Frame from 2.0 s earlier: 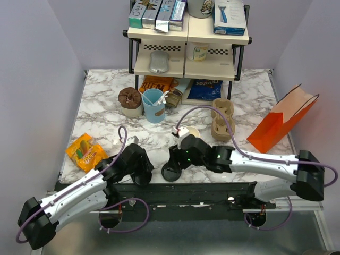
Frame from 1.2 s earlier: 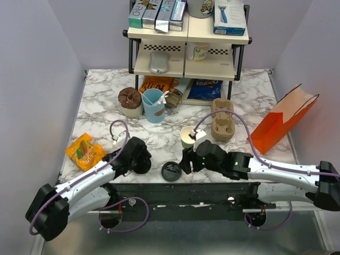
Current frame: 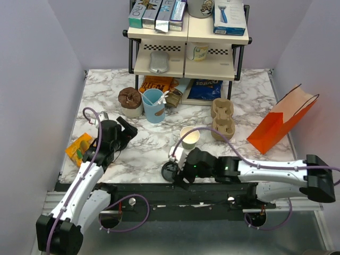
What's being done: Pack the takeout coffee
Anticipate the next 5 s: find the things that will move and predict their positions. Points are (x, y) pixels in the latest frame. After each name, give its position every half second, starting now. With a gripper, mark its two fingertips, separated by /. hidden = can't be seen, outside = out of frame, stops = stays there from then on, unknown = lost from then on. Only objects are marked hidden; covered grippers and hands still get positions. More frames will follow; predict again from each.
black plastic lid: (171, 172) hidden hidden (167, 144) (167, 138) (164, 134) (161, 133) (158, 135) (155, 141) (155, 144) (158, 144)
green paper cup: (190, 137) (190, 137) (190, 137) (190, 137) (190, 137) (190, 137) (190, 137) (189, 138) (187, 140) (177, 143) (168, 153)
robot's left gripper: (124, 139)/(136, 128) (120, 150)/(133, 140) (119, 152)/(132, 142) (135, 144)/(145, 137) (151, 128)/(150, 136) (165, 133)/(162, 140) (159, 136)/(159, 136) (155, 138)/(155, 138) (151, 147)/(151, 147) (154, 148)/(154, 148) (157, 148)/(157, 148)
robot's right gripper: (173, 183)/(177, 168) (159, 180)/(162, 171) (167, 177)/(167, 177) (163, 156)/(163, 156) (174, 139)/(174, 139) (170, 135)/(170, 135) (174, 134)/(173, 130) (190, 130)/(205, 131) (198, 137)/(202, 137) (184, 140)/(184, 140) (169, 149)/(177, 147)

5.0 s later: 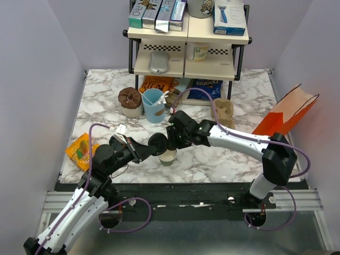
black plastic lid: (158, 144) (161, 146) (165, 148) (163, 151) (160, 153) (165, 152) stops
robot's left gripper: (157, 148)/(157, 148) (160, 149)/(160, 149) (162, 150)/(163, 149) (157, 152)/(163, 149) (154, 153)/(162, 150) (158, 149)/(166, 146) (153, 149)/(164, 146) (151, 151)/(162, 147) (155, 152)/(162, 149) stops
robot's right gripper: (168, 148)/(177, 146) (178, 137)/(194, 136) (176, 138)/(192, 137) (172, 141)/(187, 138) (168, 146)/(182, 143) (167, 145)/(181, 142) (168, 149)/(182, 146) (169, 150)/(182, 149) stops

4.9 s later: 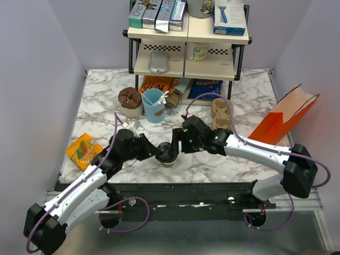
robot's left gripper: (159, 151)/(160, 150) (159, 151)/(160, 150) (158, 152)/(159, 152) (153, 156)/(161, 154) (152, 156)/(162, 153) (155, 153)/(158, 152) (156, 151)/(156, 151) (154, 150)/(154, 150) (154, 149)/(154, 149) (155, 150)/(156, 150) (149, 151)/(161, 149)

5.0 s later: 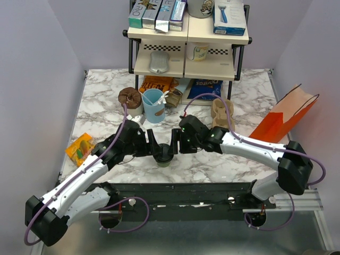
robot's left gripper: (149, 151)/(161, 149) (149, 155)/(162, 153) (154, 152)/(160, 151) (154, 151)/(159, 149) (155, 151)/(161, 149) (156, 151)/(161, 149) (154, 153)/(161, 149) (151, 152)/(164, 148) (143, 146)/(156, 140) (148, 145)/(158, 140) (153, 144)/(158, 141)
robot's right gripper: (169, 152)/(181, 151) (165, 152)/(178, 151) (165, 151)/(177, 151) (167, 150)/(180, 149) (167, 143)/(178, 144) (167, 144)/(171, 145) (166, 142)/(169, 142) (162, 144)/(172, 141) (164, 142)/(176, 140) (164, 150)/(175, 150) (163, 150)/(170, 152)

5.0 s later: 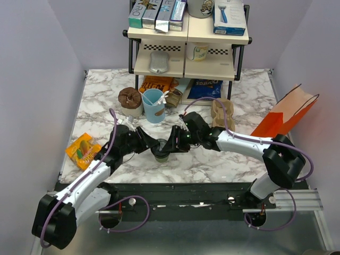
robot's left gripper: (153, 143)/(157, 141) (153, 145)/(155, 143) (150, 155)/(159, 149) (148, 150)/(159, 144) (152, 151)/(160, 146) (155, 150)/(160, 146) (154, 149)/(158, 145) (151, 148)/(161, 142) (146, 147)/(157, 141) (150, 144)/(154, 142) (150, 144)/(154, 142)
robot's right gripper: (163, 150)/(170, 152) (165, 145)/(171, 146) (165, 141)/(174, 139) (165, 141)/(176, 140) (165, 144)/(172, 145) (166, 145)/(169, 145) (164, 141)/(167, 141) (160, 137)/(168, 135) (164, 140)/(173, 139) (164, 140)/(168, 140) (165, 140)/(167, 140)

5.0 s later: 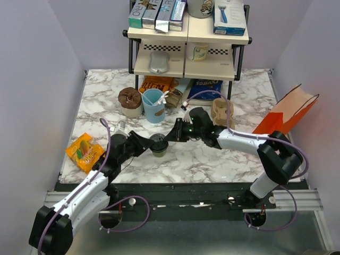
robot's left gripper: (150, 144)/(154, 142) (150, 144)/(152, 142) (149, 148)/(157, 142) (147, 147)/(157, 140) (145, 148)/(155, 141) (151, 149)/(159, 143) (151, 149)/(158, 143) (148, 147)/(158, 140) (140, 142)/(151, 136) (135, 144)/(147, 138) (135, 145)/(147, 139)
robot's right gripper: (165, 140)/(167, 140) (164, 137)/(165, 136) (161, 134)/(165, 133) (162, 138)/(170, 136) (162, 138)/(170, 136) (160, 138)/(166, 135) (159, 136)/(164, 132) (154, 134)/(161, 132) (156, 137)/(166, 134) (158, 141)/(169, 138) (159, 140)/(169, 137)

